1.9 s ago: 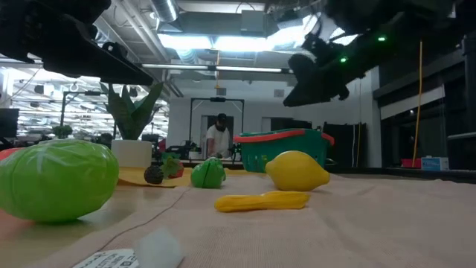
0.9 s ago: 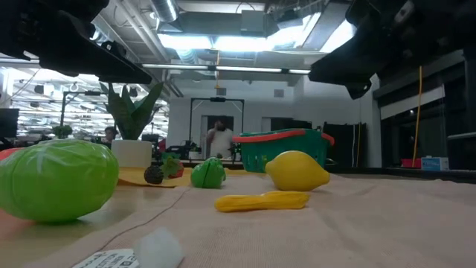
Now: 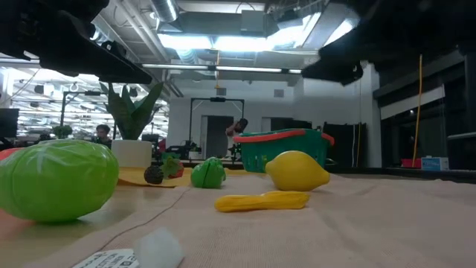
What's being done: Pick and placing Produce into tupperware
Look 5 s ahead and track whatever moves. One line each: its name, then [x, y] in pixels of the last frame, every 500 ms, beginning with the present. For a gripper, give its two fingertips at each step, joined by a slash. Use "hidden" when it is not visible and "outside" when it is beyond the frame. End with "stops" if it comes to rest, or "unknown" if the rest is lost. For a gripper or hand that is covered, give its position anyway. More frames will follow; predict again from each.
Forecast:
robot's left gripper: [151, 80]/[133, 74] [148, 79]/[128, 71] [132, 71]/[100, 60] [130, 70]/[96, 58] [130, 70]/[96, 58] [130, 70]/[96, 58] [130, 70]/[96, 59] [128, 75]/[94, 67] stops
robot's right gripper: [319, 56]/[302, 75] [331, 47]/[301, 69] [284, 92]/[270, 99] [276, 88]/[264, 98] [273, 88]/[262, 98] [264, 92]/[264, 105] [283, 141]/[282, 141] [284, 175]/[284, 166] [302, 186]/[296, 172] [304, 190]/[298, 175] [302, 188]/[298, 176]

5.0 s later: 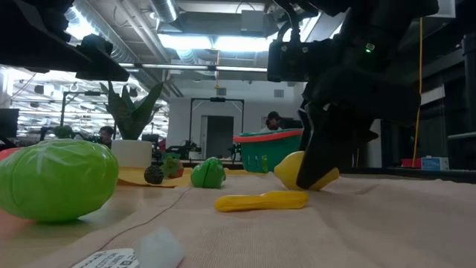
yellow lemon: [306, 171] [306, 171] [300, 155] [309, 99] [327, 86] [329, 83] [326, 78] [316, 89] [311, 103] [297, 109] [290, 110]
robot's left gripper: [127, 77]/[93, 69] [127, 77]/[93, 69] [127, 77]/[93, 69] [130, 80]/[98, 73] [134, 81]/[104, 75] [167, 82]/[143, 73] [179, 67]/[163, 56] [180, 89]/[178, 84] [177, 95]/[178, 91] [176, 101]/[177, 99] [176, 102]/[177, 100]
robot's right gripper: [302, 188]/[298, 176] [301, 186]/[298, 177] [293, 166]/[294, 162] [297, 79]/[302, 83] [314, 91]/[319, 99] [324, 81]/[321, 92] [320, 71]/[316, 81] [305, 85]/[310, 92] [304, 100]/[312, 105] [284, 106]/[293, 109] [281, 110]/[289, 114]

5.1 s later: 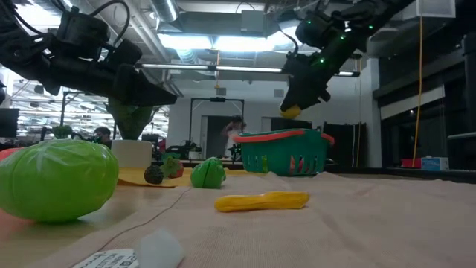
yellow lemon: [291, 110] [286, 115] hidden hidden [290, 159] stops
robot's left gripper: [176, 102]/[177, 100] [174, 109]/[175, 107] [174, 109]/[174, 108] [174, 109]/[174, 108] [174, 109]/[174, 108] [174, 98]/[174, 96] [169, 88]/[162, 83] [164, 96]/[158, 93] [164, 97]/[166, 98] [163, 127]/[173, 133] [153, 143]/[167, 152]
robot's right gripper: [282, 110]/[289, 114] [278, 114]/[285, 119] [263, 143]/[270, 146] [260, 148]/[266, 152] [254, 140]/[263, 147] [256, 118]/[264, 125] [268, 93]/[269, 100] [272, 101]/[274, 110] [274, 97]/[271, 106] [278, 93]/[271, 101] [278, 88]/[270, 98]

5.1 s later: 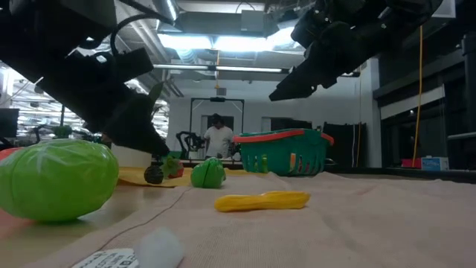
red strawberry: [173, 168] [173, 168] [173, 168] [173, 168] [173, 168] [173, 168] [176, 156] [179, 135] [184, 117] [192, 104] [201, 92]
robot's left gripper: [153, 145]/[167, 153] [153, 151]/[167, 159] [161, 148]/[171, 161] [166, 152]/[174, 162] [168, 155]/[173, 161] [168, 162]/[171, 166] [170, 164]/[170, 164] [171, 159]/[171, 159] [165, 102]/[165, 102] [167, 80]/[167, 80] [184, 85]/[184, 85]
robot's right gripper: [278, 88]/[270, 98] [278, 89]/[270, 98] [278, 88]/[270, 99] [278, 88]/[270, 99] [278, 88]/[270, 99] [278, 88]/[271, 99] [278, 88]/[271, 100] [278, 88]/[271, 100] [278, 88]/[270, 99] [275, 81]/[266, 90] [274, 67]/[262, 78]

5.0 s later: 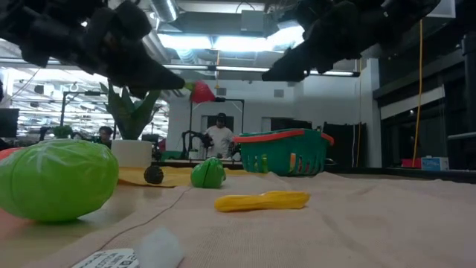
red strawberry: [201, 92] [207, 81] [236, 79] [252, 76] [264, 72] [275, 68] [276, 66] [277, 64] stops
robot's left gripper: [184, 85]/[184, 85] [188, 81]/[188, 81] [218, 74]/[218, 74] [247, 74]/[247, 74] [252, 72]/[252, 72] [258, 59]/[258, 59] [259, 55]/[259, 55] [259, 57]/[259, 57] [259, 57]/[259, 57] [259, 56]/[258, 55] [236, 45]/[235, 42]
robot's right gripper: [274, 67]/[262, 78] [270, 56]/[259, 67] [271, 50]/[259, 62] [274, 47]/[261, 60] [276, 55]/[263, 66] [277, 57]/[264, 67] [275, 60]/[264, 69] [274, 61]/[265, 70] [271, 61]/[266, 67] stops

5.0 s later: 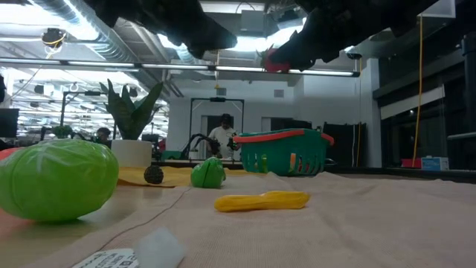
red strawberry: [276, 60] [275, 70] [275, 80] [277, 87] [281, 92] [285, 106] [289, 106] [280, 122] [269, 145] [259, 162] [259, 162]
robot's left gripper: [236, 45]/[235, 42] [213, 52]/[213, 51] [184, 52]/[183, 51] [182, 55]/[180, 53] [181, 57]/[180, 56] [180, 57]/[180, 57] [181, 58]/[179, 56] [181, 60]/[178, 57] [180, 62]/[178, 59] [177, 68]/[176, 66] [177, 67]/[177, 67]
robot's right gripper: [270, 59]/[265, 65] [264, 59]/[262, 66] [259, 75]/[262, 80] [271, 89]/[278, 91] [274, 94]/[281, 96] [278, 110]/[284, 114] [285, 103]/[291, 107] [273, 123]/[278, 126] [257, 142]/[263, 144] [256, 139]/[265, 142] [261, 140]/[269, 142]

